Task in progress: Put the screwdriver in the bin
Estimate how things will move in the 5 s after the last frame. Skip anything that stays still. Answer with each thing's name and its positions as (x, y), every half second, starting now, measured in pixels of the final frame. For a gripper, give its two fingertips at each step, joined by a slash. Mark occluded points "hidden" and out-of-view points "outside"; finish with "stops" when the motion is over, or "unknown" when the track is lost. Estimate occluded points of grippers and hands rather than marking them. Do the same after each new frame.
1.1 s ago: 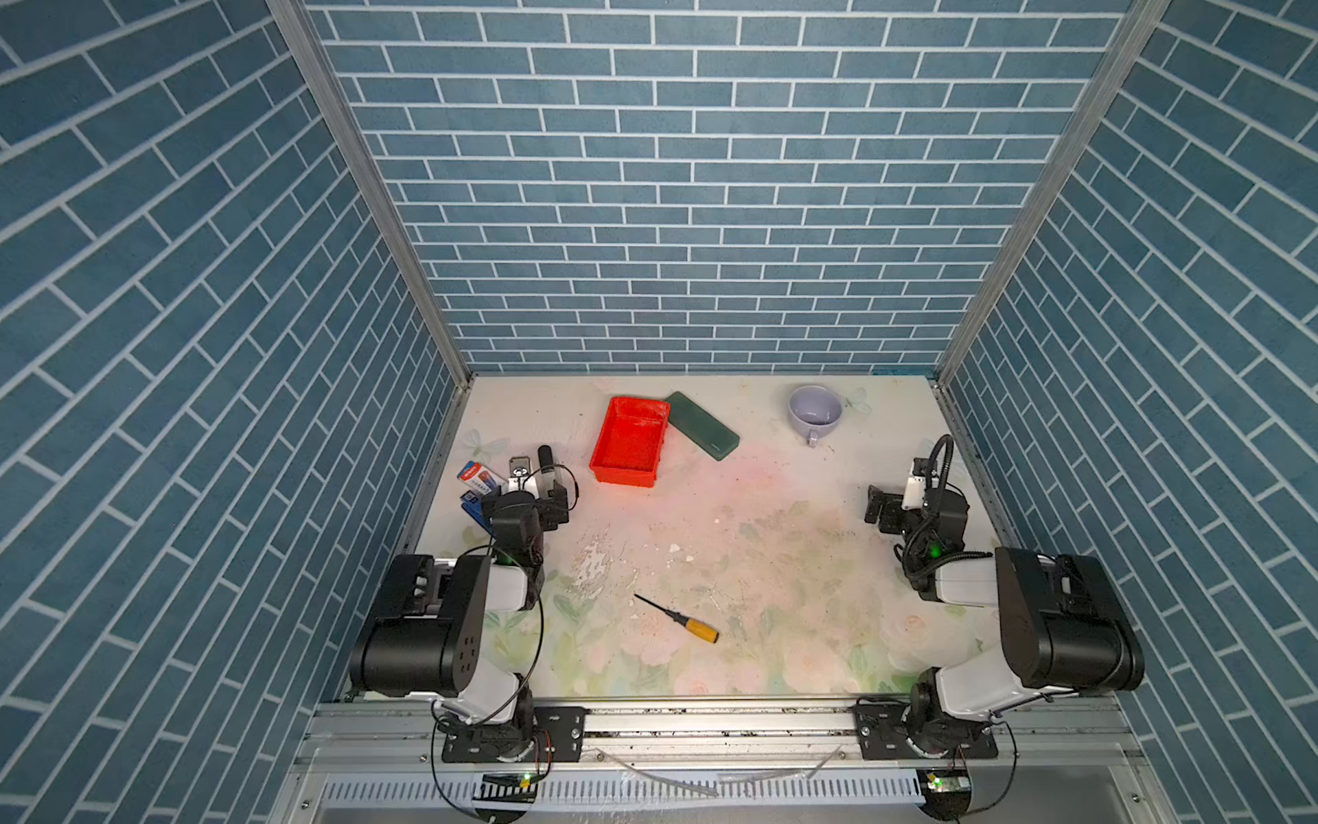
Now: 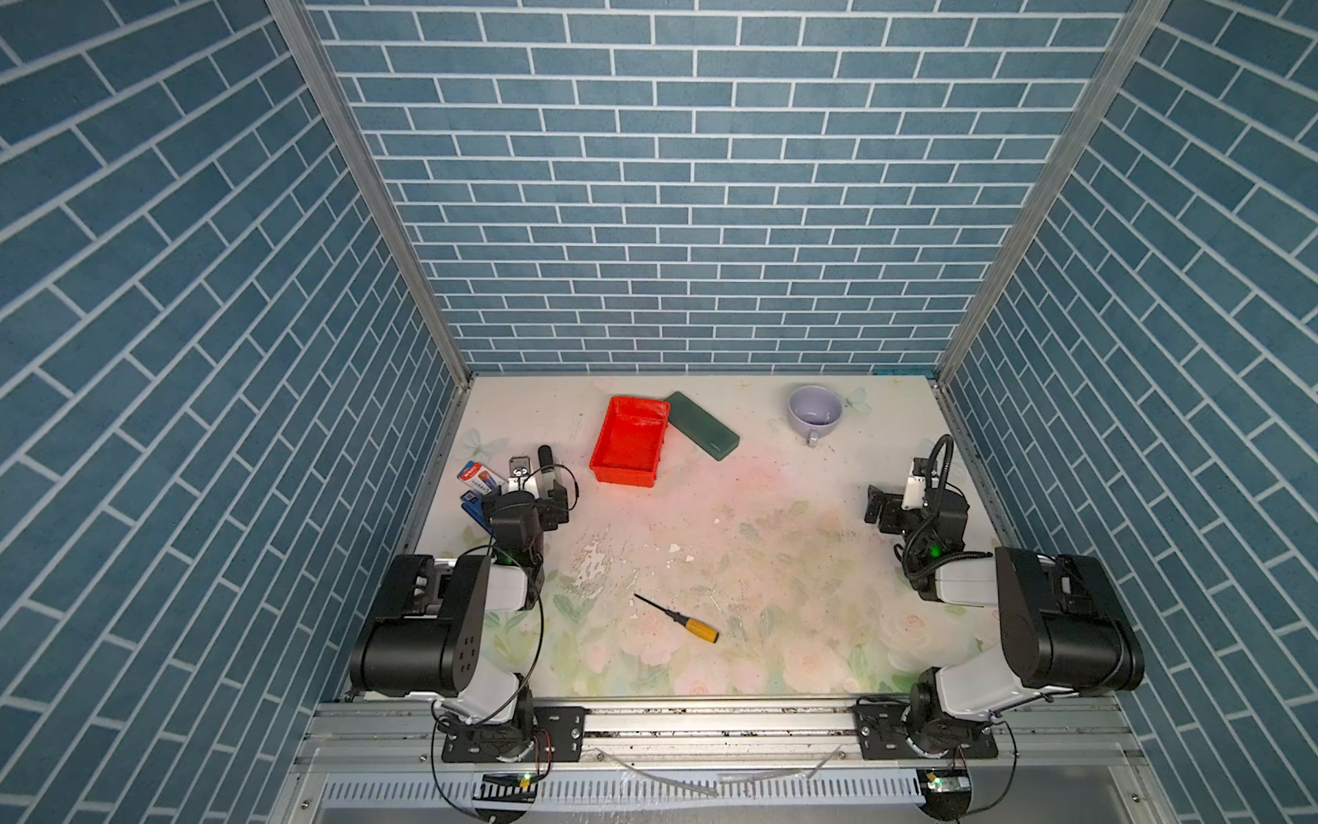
screwdriver with orange handle: (680, 620) (680, 620) (680, 620) (680, 620) (680, 620) hidden hidden hidden hidden (663, 527) (651, 476)
left gripper: (490, 496)/(560, 492) (523, 472)/(595, 480) (589, 461)/(645, 515) (649, 517)/(655, 585) (678, 581)/(663, 630) (686, 608)/(667, 641) (684, 603)/(668, 634) (683, 598)/(669, 628) (676, 574)/(670, 602) (659, 521)/(671, 542) (644, 464)/(660, 476)
right gripper: (871, 490)/(937, 494) (855, 482)/(923, 478) (803, 492)/(853, 470) (762, 571)/(803, 540) (772, 618)/(816, 589) (772, 624)/(816, 593) (771, 622)/(814, 591) (769, 619)/(812, 588) (763, 604)/(807, 575) (748, 568)/(793, 544) (724, 526)/(771, 511)

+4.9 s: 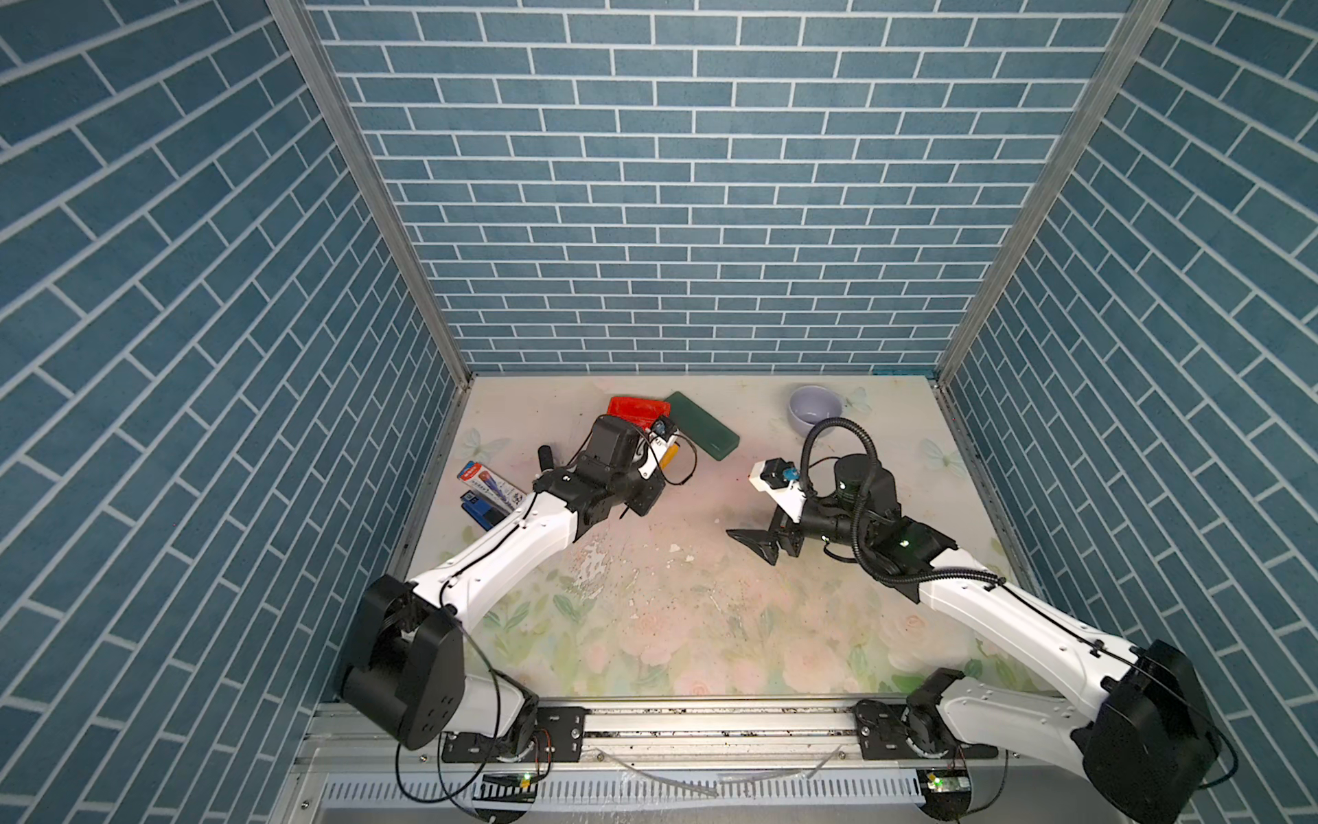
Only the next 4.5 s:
screwdriver with orange handle: (651, 476) hidden hidden hidden hidden (628, 437) stops
left gripper: (645, 472)/(661, 484) (640, 435)/(657, 443) (634, 437)/(651, 447) (632, 445)/(649, 457) (628, 445)/(647, 455) (616, 437)/(645, 449) (566, 472)/(624, 490) (515, 501)/(587, 505) (500, 496)/(572, 494) (492, 496)/(564, 492)
right gripper: (727, 531)/(774, 515) (713, 507)/(758, 494) (713, 503)/(758, 492) (713, 501)/(758, 490) (713, 499)/(758, 488) (733, 480)/(781, 472) (791, 468)/(842, 463) (859, 480)/(923, 480) (870, 501)/(936, 505) (875, 486)/(941, 492)

